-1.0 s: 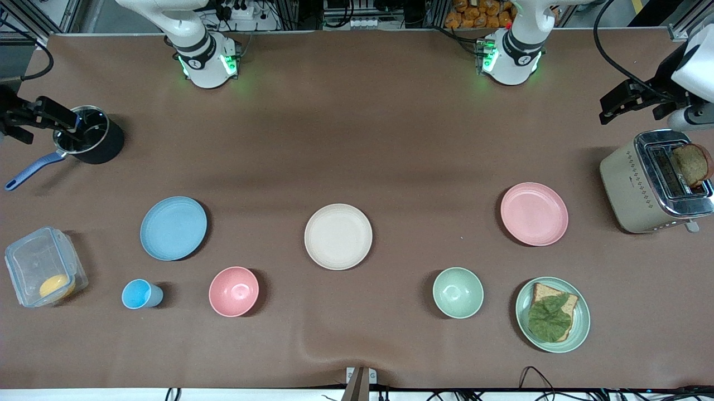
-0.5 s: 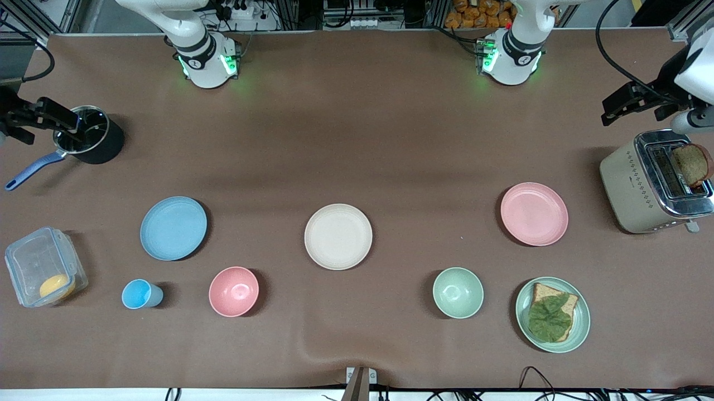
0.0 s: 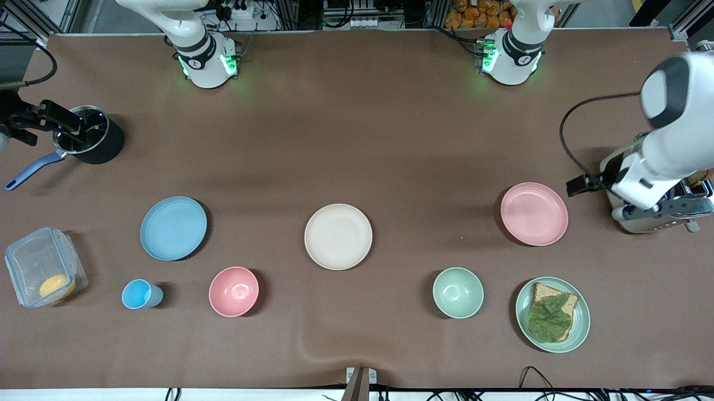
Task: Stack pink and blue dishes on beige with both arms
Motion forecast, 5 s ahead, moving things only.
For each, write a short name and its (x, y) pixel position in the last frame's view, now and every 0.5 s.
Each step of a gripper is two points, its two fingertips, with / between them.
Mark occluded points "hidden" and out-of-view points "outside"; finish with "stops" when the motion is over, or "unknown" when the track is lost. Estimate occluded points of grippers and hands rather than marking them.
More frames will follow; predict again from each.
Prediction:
pink plate: (534, 214) (534, 214) (534, 214) (534, 214) (534, 214) (533, 217) (506, 216) (426, 212) (363, 231) (343, 231) (337, 232)
blue plate: (174, 228) (174, 228) (174, 228) (174, 228) (174, 228) (174, 228) (174, 228) (175, 227) (174, 213) (188, 208) (214, 214)
robot's left gripper: (571, 192)/(608, 186) (557, 208)/(587, 202) (551, 212)/(576, 208) (553, 212)/(573, 209) (554, 212)/(569, 210) (561, 213)/(563, 213) (546, 214)/(547, 214) (454, 203)/(456, 203) (394, 222)/(396, 221) (369, 221)/(370, 221) (364, 220)/(368, 219)
robot's right gripper: (38, 142)/(83, 138) (68, 166)/(108, 163) (104, 200)/(137, 200) (117, 216)/(146, 218) (129, 220)/(155, 223) (138, 220)/(161, 222) (148, 222)/(153, 223) (144, 225)/(146, 225) (139, 211)/(141, 211) (156, 206)/(157, 206) (181, 208)/(183, 208)

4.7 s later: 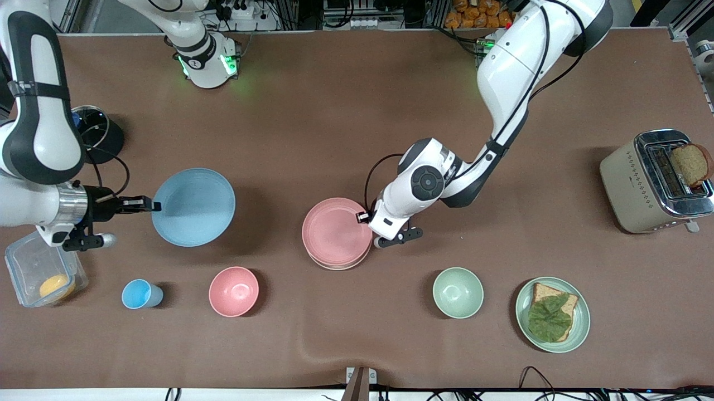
blue plate: (193, 207) (223, 218) (254, 228) (284, 239) (310, 238) (334, 237) stops
robot's left gripper: (366, 220)/(368, 220) (361, 221)/(371, 218) (380, 241)/(409, 233) (486, 213)/(522, 201) (576, 167)/(620, 159) (607, 141)/(656, 137) (616, 135)/(665, 132) (606, 136)/(654, 133) (616, 133)/(663, 128) (616, 128)/(663, 123) (611, 127)/(658, 123)
robot's right gripper: (159, 207)/(160, 207) (188, 209)/(189, 209) (203, 214)/(205, 214) (249, 225)/(251, 226) (283, 228)/(285, 229) (304, 222)/(306, 222) (304, 224)/(306, 225) (286, 225)/(305, 231) (206, 224)/(234, 229) (148, 213)/(180, 214) (85, 187)/(123, 184)

